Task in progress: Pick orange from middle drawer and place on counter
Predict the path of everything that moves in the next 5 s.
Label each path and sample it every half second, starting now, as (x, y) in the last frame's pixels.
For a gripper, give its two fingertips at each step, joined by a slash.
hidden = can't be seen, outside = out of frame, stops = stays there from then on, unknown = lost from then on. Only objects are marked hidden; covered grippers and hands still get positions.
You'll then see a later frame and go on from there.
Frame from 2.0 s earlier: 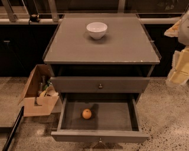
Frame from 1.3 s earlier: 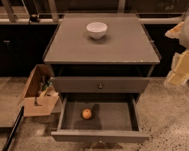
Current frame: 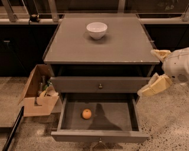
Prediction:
robot gripper: (138, 93)/(151, 52) (134, 97)/(150, 57) (129, 100)/(147, 62) (124, 101)/(142, 67) (118, 103)/(136, 72) (116, 108)/(134, 80) (113, 115)/(132, 89) (111, 118)/(128, 94) (109, 120)/(125, 98) (106, 119)/(122, 98) (102, 118)/(118, 98)

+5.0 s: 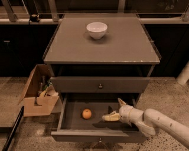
robot gripper: (102, 118)/(118, 98) (98, 116)/(113, 97) (94, 114)/(108, 95) (91, 113)/(105, 95) (90, 116)/(104, 98) (89, 117)/(104, 100) (88, 117)/(104, 101) (84, 118)/(100, 102) (82, 118)/(99, 103) (80, 119)/(96, 103) (78, 119)/(94, 103)

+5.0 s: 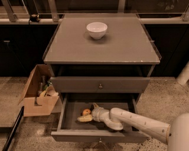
orange: (87, 114) (87, 114) (87, 113) (87, 113) (88, 111) (90, 111) (89, 114) (91, 112) (90, 109) (88, 106) (87, 102)
robot gripper: (78, 119)/(94, 103) (79, 116)/(90, 105) (81, 113)/(87, 107) (81, 113)/(87, 107) (82, 111)/(88, 105) (83, 111)/(89, 104) (82, 114)/(90, 107) (84, 111)/(92, 105) (83, 109)/(91, 101) (79, 106)/(87, 96) (78, 104)/(85, 92)

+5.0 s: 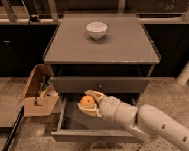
orange: (87, 102) (87, 101) (89, 91) (93, 76) (95, 59) (93, 50) (93, 44) (98, 44) (102, 44) (103, 43) (107, 42)
robot gripper: (78, 104)/(85, 92) (78, 103)/(85, 91) (80, 94)/(86, 82) (84, 79)/(89, 67) (87, 62)/(91, 50) (85, 52)/(90, 42) (85, 46)/(90, 37) (90, 45)/(96, 37) (94, 44)/(102, 37) (95, 44)/(102, 36) (93, 47)/(106, 34)

